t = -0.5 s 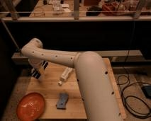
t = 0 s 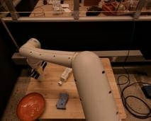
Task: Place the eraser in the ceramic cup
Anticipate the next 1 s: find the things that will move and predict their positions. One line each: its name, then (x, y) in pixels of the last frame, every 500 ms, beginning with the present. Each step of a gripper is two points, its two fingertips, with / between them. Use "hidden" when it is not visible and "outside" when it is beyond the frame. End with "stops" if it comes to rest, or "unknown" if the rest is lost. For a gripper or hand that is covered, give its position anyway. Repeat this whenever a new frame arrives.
robot gripper: (36, 79)/(46, 66) (35, 79)/(43, 70) (33, 79)/(42, 72)

